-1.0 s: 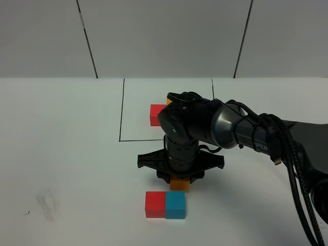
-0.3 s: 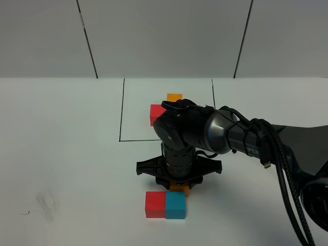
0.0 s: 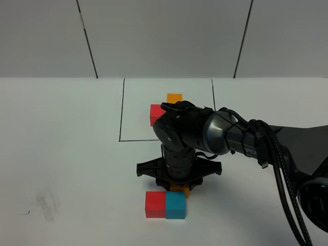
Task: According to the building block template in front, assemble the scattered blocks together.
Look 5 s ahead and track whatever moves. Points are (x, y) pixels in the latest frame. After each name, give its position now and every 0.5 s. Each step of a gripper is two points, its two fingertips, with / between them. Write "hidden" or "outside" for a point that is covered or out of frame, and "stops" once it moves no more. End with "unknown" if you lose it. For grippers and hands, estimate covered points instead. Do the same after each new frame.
orange block: (179, 186) (178, 187) (176, 187) (176, 187) (175, 188) stops
black robot gripper: (168, 189)/(191, 189) (166, 190)/(189, 190) (165, 191)/(188, 191) (165, 191)/(187, 191) (163, 192)/(186, 192) (150, 182)/(190, 177) (187, 129)/(228, 117) outside outside outside outside

